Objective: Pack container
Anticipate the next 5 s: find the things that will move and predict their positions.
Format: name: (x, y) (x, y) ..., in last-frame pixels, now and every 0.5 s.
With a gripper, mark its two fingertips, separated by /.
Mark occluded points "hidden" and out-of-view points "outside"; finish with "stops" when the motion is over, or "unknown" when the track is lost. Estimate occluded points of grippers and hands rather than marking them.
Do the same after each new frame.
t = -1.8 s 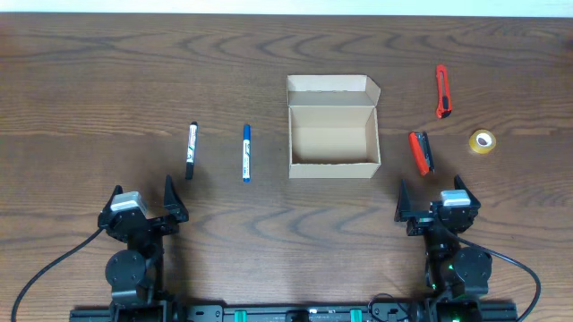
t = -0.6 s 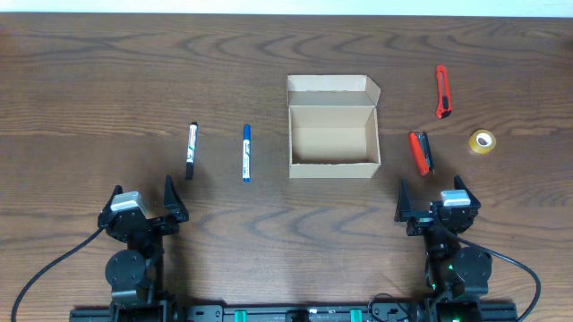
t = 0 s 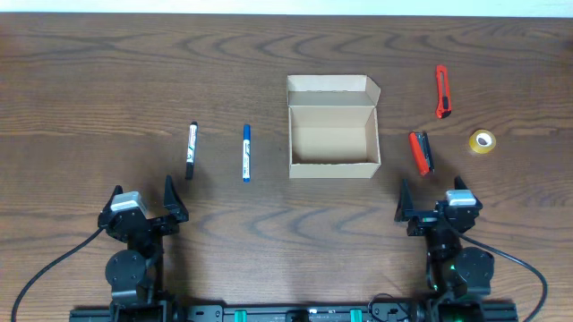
robot's right gripper: (404, 180)/(453, 177) (459, 151)/(519, 162) (449, 128)/(505, 130) (479, 119)/(531, 130) (514, 115)/(559, 136) (514, 116)/(554, 137) (497, 137)/(533, 159) (502, 121)/(539, 142) (487, 126)/(524, 146) (489, 135)/(526, 155) (490, 137)/(528, 156)

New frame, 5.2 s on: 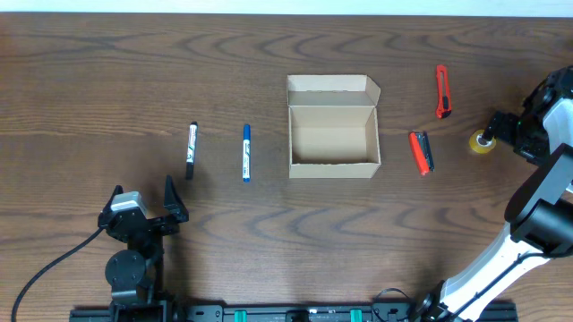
yellow tape roll: (483, 141) (483, 141) (483, 141) (488, 148) (490, 126) (492, 104) (408, 68) (331, 100) (334, 124) (333, 136) (334, 150)
robot's right gripper: (487, 138)/(525, 157) (486, 139)/(523, 158) (484, 141)/(521, 160) (490, 148)/(508, 157) (496, 149)/(496, 149) (499, 105)/(499, 105) (424, 43)/(424, 43) (338, 95)/(338, 95) (340, 122)/(340, 122) (337, 131)/(337, 131) (339, 148)/(339, 148)

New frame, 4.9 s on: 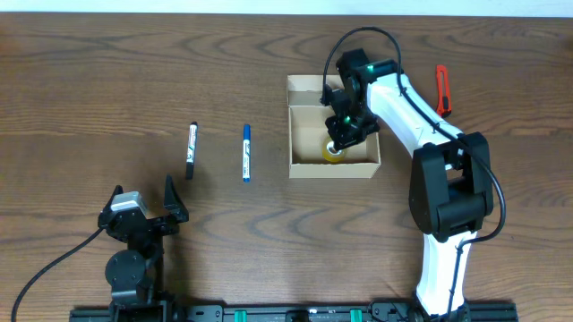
robot's right gripper: (339, 147)/(339, 147) (335, 149)/(343, 146) (342, 101)/(359, 94) (433, 82)/(468, 73) (457, 71)/(487, 65) (432, 114)/(466, 110) (403, 155)/(436, 152) (411, 157)/(447, 150) (426, 151)/(463, 138) (419, 159)/(455, 147) (410, 163)/(444, 150)

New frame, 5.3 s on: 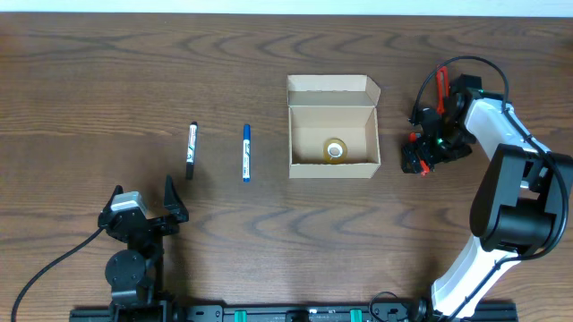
red and black stapler: (422, 153) (422, 153) (422, 153) (423, 152) (425, 140) (398, 93) (340, 86) (326, 120) (325, 133) (324, 146) (316, 152)
robot's right gripper: (406, 169)/(439, 158) (408, 167)/(437, 158) (415, 165)/(432, 160) (423, 162)/(424, 161) (423, 156)/(425, 156) (419, 89)/(421, 89) (329, 95)/(330, 94) (335, 140)/(336, 139) (333, 148)/(334, 146) (330, 155)/(331, 154) (328, 157)/(333, 150)

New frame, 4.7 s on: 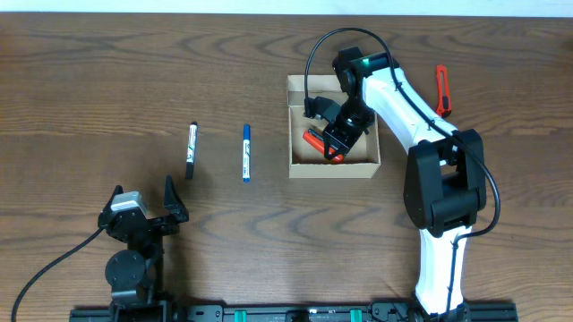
red and black stapler: (324, 145) (311, 157) (313, 155) stops
robot's right gripper: (330, 154)/(331, 153) (327, 157)/(334, 150) (329, 145)/(336, 137) (357, 84)/(378, 66) (448, 65)/(496, 52) (459, 41)/(508, 37) (447, 54)/(486, 53) (450, 55)/(492, 56) (452, 50)/(491, 52) (453, 45)/(492, 48) (442, 61)/(480, 62)

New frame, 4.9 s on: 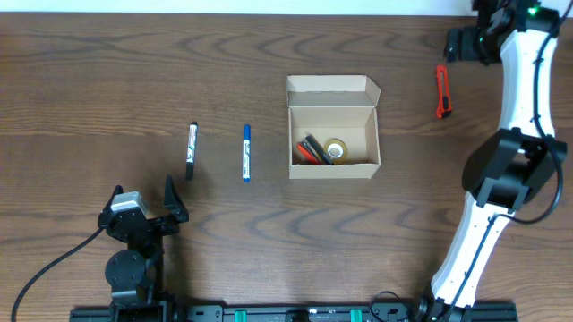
red utility knife: (443, 91) (443, 91) (443, 91) (442, 92) (442, 92) (440, 85) (436, 49) (432, 13) (370, 32) (350, 55) (342, 77)
robot's right gripper: (447, 52)/(487, 53) (434, 76)/(468, 76) (431, 82)/(464, 83) (430, 91)/(458, 91) (429, 95)/(456, 96) (441, 95)/(441, 95) (435, 92)/(436, 92) (431, 11)/(432, 11) (372, 33)/(373, 32) (354, 60)/(354, 60) (340, 78)/(340, 78)

